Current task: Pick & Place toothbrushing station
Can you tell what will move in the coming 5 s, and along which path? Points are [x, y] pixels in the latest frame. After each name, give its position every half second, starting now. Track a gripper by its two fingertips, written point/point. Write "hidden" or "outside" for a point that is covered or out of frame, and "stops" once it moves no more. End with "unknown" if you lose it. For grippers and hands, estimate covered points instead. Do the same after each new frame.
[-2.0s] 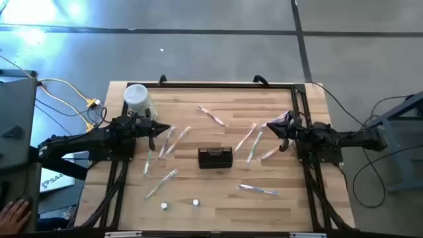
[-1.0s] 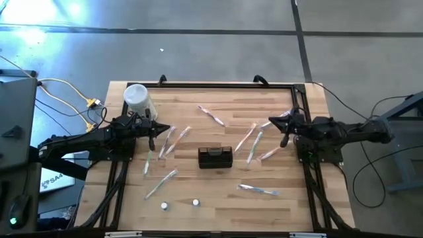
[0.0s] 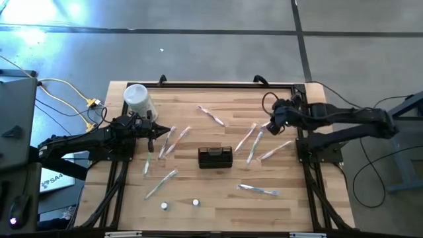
wrapped blue toothbrush: [276, 120] [276, 120] [276, 120] [277, 120] [279, 120] [278, 116] hidden [255, 132] [251, 134] [243, 144] [232, 166]
robot's left gripper: [171, 131]/[171, 131] [171, 130]/[171, 131] [171, 131]/[171, 131] [171, 131]/[171, 131] [171, 131]/[171, 131] [170, 127]/[170, 128] [170, 126]/[170, 126] [167, 123]/[167, 123] [170, 128]/[170, 129] [202, 147]/[201, 151] [211, 156]/[209, 164]
robot's right gripper: [269, 114]/[276, 107] [276, 120]/[282, 113] [275, 121]/[280, 115] [271, 124]/[274, 117] [273, 127]/[275, 123] [279, 118]/[279, 118] [274, 118]/[274, 117] [253, 131]/[254, 130] [250, 132]/[250, 131] [243, 145]/[243, 144] [231, 168]/[231, 167]

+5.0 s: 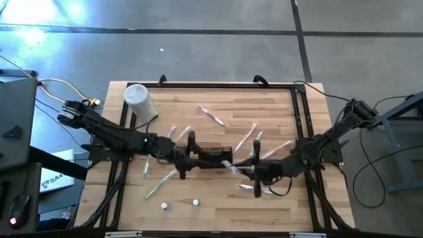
wrapped blue toothbrush: [231, 167] [220, 161] [215, 161] [211, 158] [212, 159] [212, 159] [213, 159] [213, 159] [213, 159] [213, 158] [208, 159]
robot's left gripper: [211, 157]/[209, 164] [203, 175]/[202, 177] [204, 168]/[203, 167] [205, 170]/[204, 168] [209, 164]/[208, 163] [212, 169]/[212, 166] [216, 170]/[215, 168] [216, 170]/[215, 168] [216, 168]/[215, 168] [215, 169]/[215, 169] [209, 174]/[209, 174]
robot's right gripper: [231, 167]/[231, 166] [220, 158]/[220, 157] [217, 154]/[216, 153] [213, 152]/[212, 151] [213, 153]/[213, 152] [213, 152]/[212, 151] [212, 151]/[212, 151] [212, 152]/[212, 151] [213, 152]/[212, 151] [214, 155]/[211, 150] [222, 157]/[217, 146]

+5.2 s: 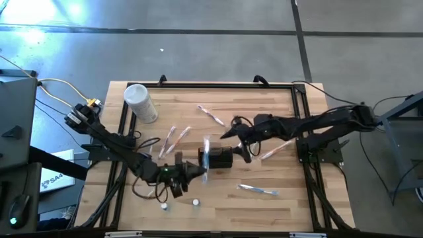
wrapped blue toothbrush: [206, 159] [210, 154] [213, 150] [215, 148] [217, 147] [217, 146] [219, 145] [222, 146] [227, 147] [231, 148] [232, 145]
robot's left gripper: [207, 170]/[207, 170] [209, 161]/[209, 162] [215, 151]/[215, 151] [219, 149]/[219, 149] [219, 149]/[219, 150] [219, 149]/[219, 151] [220, 147]/[219, 155] [220, 144]/[219, 157] [219, 139]/[220, 152] stops
robot's right gripper: [222, 152]/[220, 140] [224, 151]/[226, 138] [222, 159]/[222, 145] [217, 153]/[218, 140] [217, 149]/[217, 148] [217, 148]/[217, 147] [218, 147]/[218, 147] [222, 146]/[222, 146] [235, 150]/[235, 150] [233, 148]/[233, 148] [234, 144]/[234, 144]

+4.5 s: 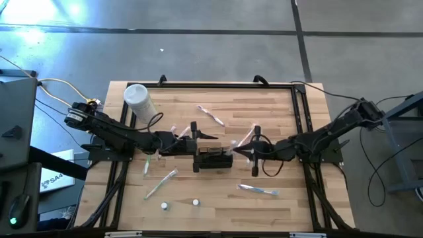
robot's left gripper: [219, 139]/[219, 152] [218, 140]/[219, 153] [218, 140]/[219, 153] [218, 140]/[219, 153] [218, 140]/[219, 153] [218, 141]/[219, 154] [218, 141]/[219, 154] [209, 163]/[206, 175] [200, 188]/[195, 200] [200, 194]/[193, 205] [201, 194]/[195, 205]
robot's right gripper: [233, 148]/[233, 148] [234, 144]/[234, 144] [232, 143]/[232, 143] [227, 145]/[227, 145] [225, 147]/[225, 147] [225, 147]/[225, 147] [225, 152]/[227, 143] [233, 151]/[235, 140] [238, 156]/[239, 144] stops

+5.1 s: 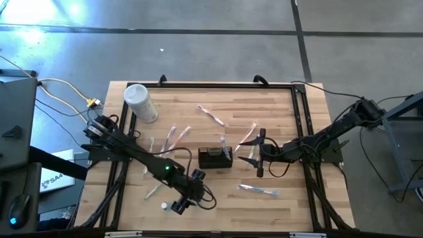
small white-capped bottle: [196, 203] [196, 203] [196, 203] [196, 203] [196, 202] [196, 202] hidden hidden hidden [212, 158] [213, 158]
robot's left gripper: [202, 195]/[195, 205] [201, 197]/[196, 205] [201, 198]/[196, 207] [200, 199]/[196, 206] [200, 199]/[197, 203] [201, 194]/[199, 198] [210, 173]/[208, 177] [217, 156]/[215, 160] stops

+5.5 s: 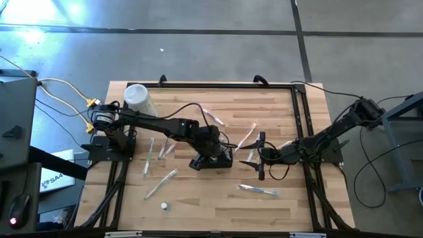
robot's left gripper: [216, 157]/[214, 160] [215, 157]/[213, 161] [215, 157]/[213, 161] [215, 154]/[213, 159] [216, 154]/[213, 159] [216, 153]/[214, 158] [212, 151]/[210, 157] [190, 179]/[188, 185] [185, 188]/[183, 195] [182, 187]/[182, 203] [165, 196]/[168, 213]

